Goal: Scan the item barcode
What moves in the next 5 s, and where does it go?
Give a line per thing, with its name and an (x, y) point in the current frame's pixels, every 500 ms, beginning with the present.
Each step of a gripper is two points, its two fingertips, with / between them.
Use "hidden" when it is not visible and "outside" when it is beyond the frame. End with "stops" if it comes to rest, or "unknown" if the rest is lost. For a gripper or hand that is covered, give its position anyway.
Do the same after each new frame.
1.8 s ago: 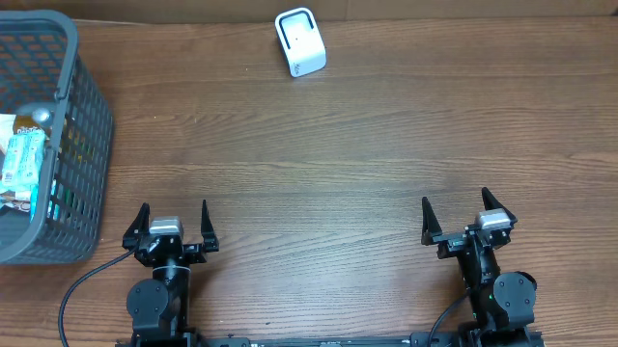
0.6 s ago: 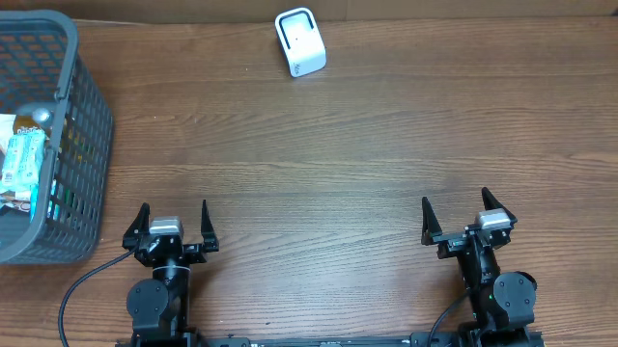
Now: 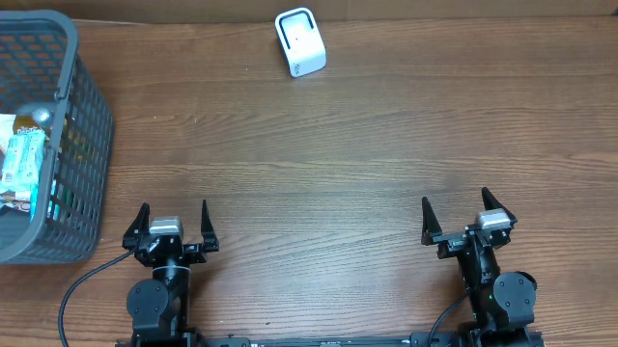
robot's left gripper: (149, 205)/(202, 202) (149, 205)/(202, 202) (149, 205)/(202, 202) (149, 205)/(202, 202) (149, 205)/(202, 202) (149, 205)/(202, 202) (140, 186)/(203, 191) (35, 179)/(149, 192) (95, 43)/(174, 67) (136, 20)/(198, 39) outside/(68, 4)

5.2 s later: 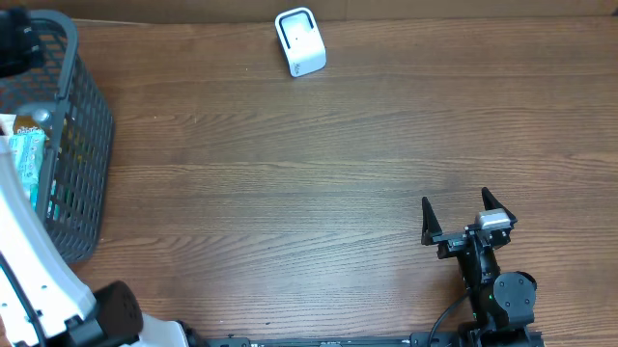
yellow bottle with silver cap: (62, 133) (62, 133) (62, 133) (62, 133) (50, 123) (6, 26) (199, 75) (331, 120) (381, 150) (394, 161) (396, 163)
robot's left gripper: outside/(15, 30) outside/(27, 81) (25, 128)/(63, 110) (53, 127)/(76, 118) (37, 111)/(53, 105) outside (197, 46)/(219, 44) (338, 109)/(356, 111) (392, 140)/(408, 143) (398, 145)/(414, 149) (392, 147)/(409, 151)

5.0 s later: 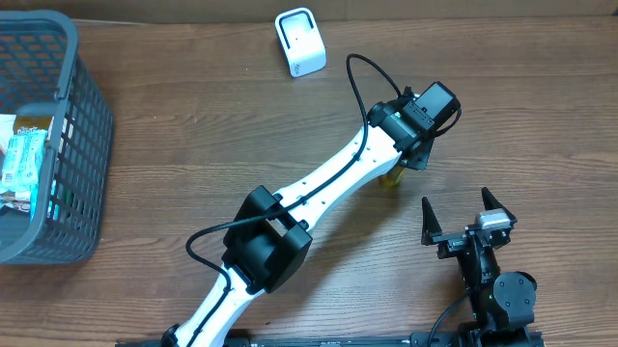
robot's left gripper: (392, 147)/(409, 151) (388, 149)/(417, 158) (370, 70)/(412, 79) (201, 35)/(243, 23) (145, 22)/(201, 4) (134, 16)/(187, 18) (70, 79)/(108, 63) outside/(5, 138) outside/(38, 158) (20, 209)/(60, 170) (49, 227)/(82, 187)

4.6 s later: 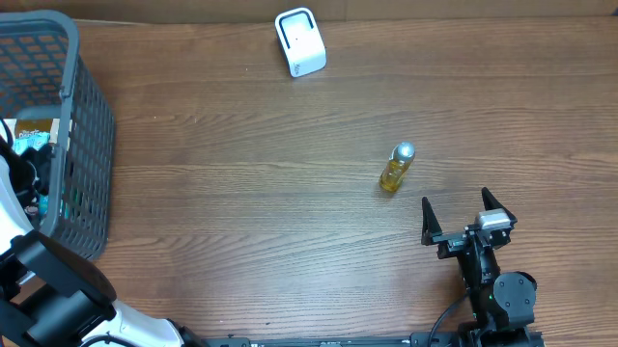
small tub with teal pack on top: (56, 201) hidden hidden hidden hidden hidden hidden (263, 111) (329, 173) (333, 185) (333, 185)
robot's left gripper: (30, 217)/(68, 177) (53, 228)/(85, 190) (62, 223)/(84, 196) (62, 222)/(83, 196) (4, 176)/(27, 148) outside (113, 65)/(149, 49) (263, 110)/(296, 109) (316, 169)/(345, 173) (320, 182)/(347, 186) (321, 181)/(349, 185)

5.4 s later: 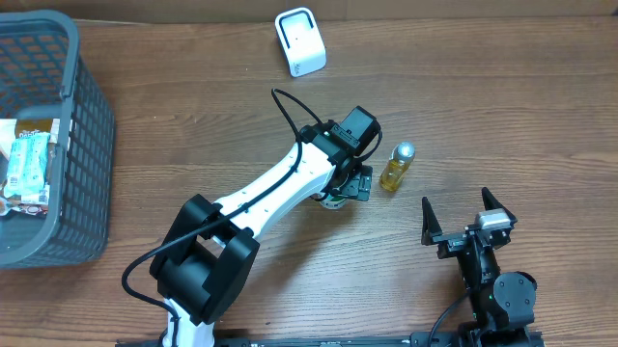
robot's left gripper: (312, 182)/(356, 188) (297, 113)/(346, 114) (230, 93)/(278, 84) (230, 93)/(278, 84) (230, 93)/(278, 84) (230, 92)/(278, 83) (196, 131)/(196, 131) (105, 151)/(105, 151) (72, 159)/(72, 159) (57, 161)/(57, 160) outside/(26, 43)

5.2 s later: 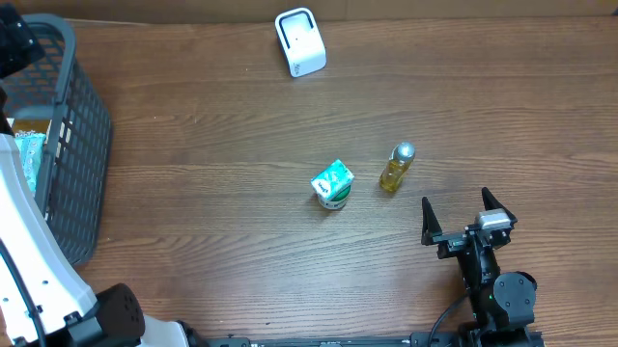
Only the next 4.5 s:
teal wipes packet: (21, 165) (21, 165) (21, 165) (23, 163) (24, 162) (27, 142) hidden (44, 67) (134, 110) (261, 173)
brown and white snack pouch: (27, 167) (27, 167) (27, 167) (27, 167) (27, 167) (33, 148) (40, 150) (42, 160) stops
robot's left gripper: outside/(6, 29) outside outside/(21, 129) outside/(47, 148) (22, 171)/(60, 162) (29, 163)/(48, 157) outside/(12, 50) outside (159, 113)/(183, 110) (251, 173)/(272, 174)

